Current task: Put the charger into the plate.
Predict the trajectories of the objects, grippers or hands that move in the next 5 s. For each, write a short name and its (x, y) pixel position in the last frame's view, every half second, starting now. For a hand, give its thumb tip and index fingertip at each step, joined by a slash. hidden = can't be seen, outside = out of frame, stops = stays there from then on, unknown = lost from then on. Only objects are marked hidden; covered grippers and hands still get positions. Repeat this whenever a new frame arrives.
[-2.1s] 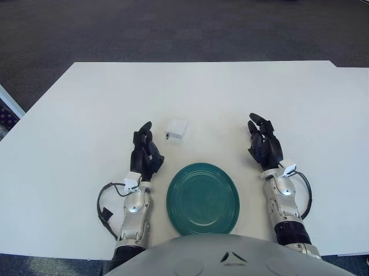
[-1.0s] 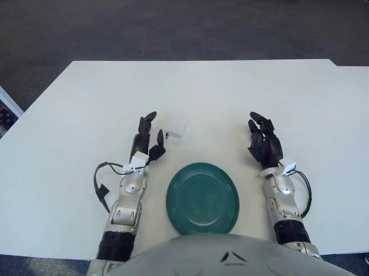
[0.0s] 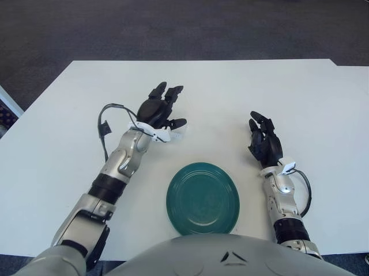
left robot hand: (186, 121)/(183, 87) (188, 127)/(189, 95) (189, 133)/(194, 103) (189, 135)/(197, 107) (189, 134)/(197, 109) (189, 133)/(194, 112) (189, 133)/(193, 114) (188, 133)/(193, 115) (188, 134)/(193, 117) stops

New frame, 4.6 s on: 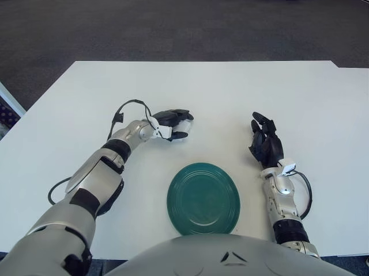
white charger: (181, 127) (181, 128) (181, 128) (180, 129) (179, 130) (179, 132) stops
left robot hand: (187, 135)/(193, 118) (187, 136)/(193, 119) (186, 136)/(193, 120) (186, 137)/(193, 120) (187, 137)/(194, 119) (187, 139)/(195, 121) (187, 140)/(195, 122) (187, 140)/(195, 124) (185, 146)/(195, 125) (182, 151)/(194, 126) (182, 152)/(195, 126)

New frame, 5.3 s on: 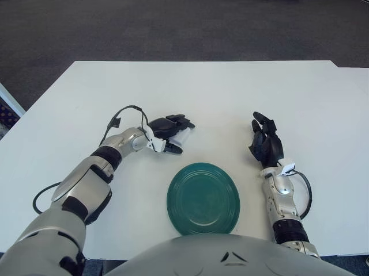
white charger: (179, 135) (179, 135) (180, 131) (181, 129) (181, 128) (180, 129) (182, 134) (190, 138) (193, 165) (196, 192) (198, 213)
left robot hand: (182, 152)/(195, 126) (182, 152)/(195, 126) (186, 144)/(193, 126) (187, 141)/(193, 123) (187, 140)/(193, 122) (186, 143)/(193, 124) (186, 149)/(197, 129) (192, 157)/(208, 134) (186, 186)/(214, 169) (179, 215)/(221, 204) (174, 238)/(225, 232)

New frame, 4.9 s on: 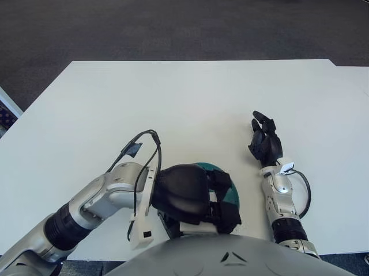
white charger: (199, 213) (194, 214) (192, 212) (193, 209) (195, 206) (205, 207) (212, 213) stops
left robot hand: (174, 238)/(227, 232) (174, 238)/(219, 231) (174, 236)/(213, 229) (175, 231)/(212, 225) (178, 225)/(213, 220) (192, 231)/(227, 213) (188, 230)/(232, 201) (186, 227)/(236, 195) (186, 204)/(228, 175) (188, 137)/(191, 122) (153, 134)/(146, 124)

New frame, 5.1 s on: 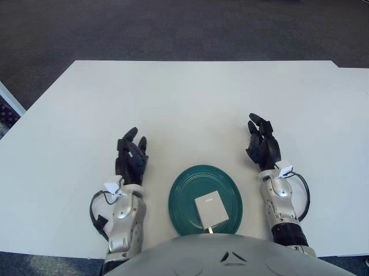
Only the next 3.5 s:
left robot hand: (144, 137)/(136, 128) (160, 141)/(154, 132) (161, 142)/(155, 134) (163, 143)/(156, 135) (163, 143)/(156, 135) (161, 142)/(160, 135) stops
right robot hand: (250, 121)/(250, 114) (249, 122)/(249, 114) (249, 122)/(249, 115) (248, 122)/(248, 115) (247, 124)/(247, 117) (248, 131)/(248, 124) (248, 134)/(248, 128) (248, 136)/(248, 131)

